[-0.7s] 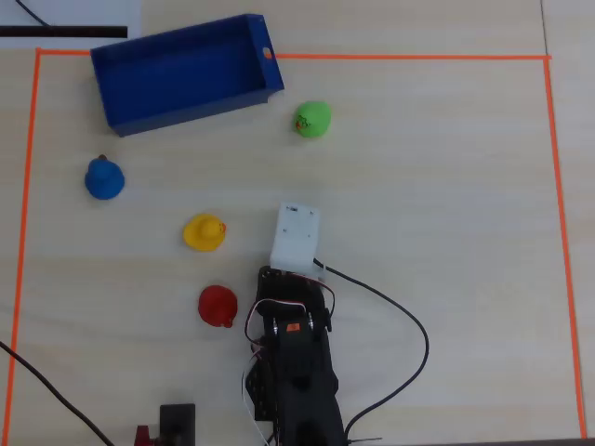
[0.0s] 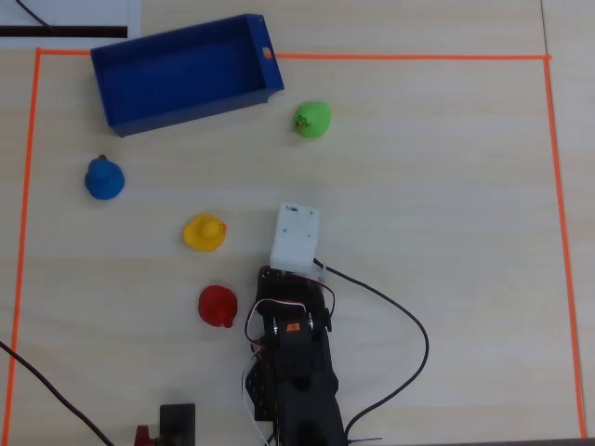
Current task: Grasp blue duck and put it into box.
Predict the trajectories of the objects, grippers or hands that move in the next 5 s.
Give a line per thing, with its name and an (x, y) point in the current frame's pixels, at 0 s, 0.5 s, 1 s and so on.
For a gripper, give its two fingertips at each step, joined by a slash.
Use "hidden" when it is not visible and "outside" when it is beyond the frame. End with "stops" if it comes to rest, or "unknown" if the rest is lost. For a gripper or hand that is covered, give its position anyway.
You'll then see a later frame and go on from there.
gripper: (286, 275)/(275, 273) (286, 275)/(275, 273) (286, 275)/(275, 273) (286, 276)/(279, 274) (273, 266)/(245, 260) (178, 216)/(127, 212) (130, 184)/(79, 177) (115, 187)/(66, 182) (115, 180)/(66, 174) (121, 175)/(77, 169) (117, 170)/(108, 169)

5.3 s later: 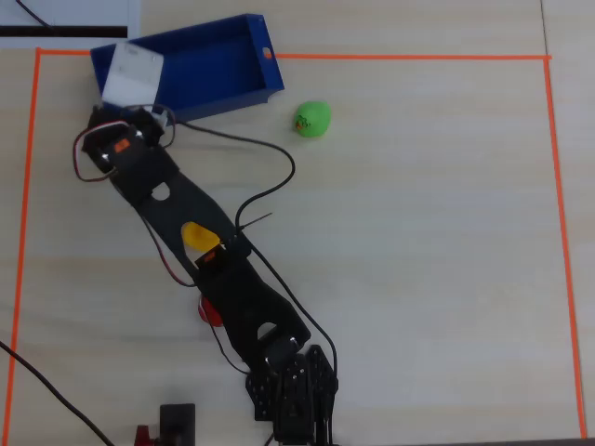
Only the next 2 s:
blue rubber duck: hidden (184, 61) hidden (183, 77) (183, 77)
gripper: (122, 129)/(114, 126) (195, 53)/(189, 48) (202, 82)/(167, 56) (236, 128)/(236, 128) (287, 252)/(287, 252)

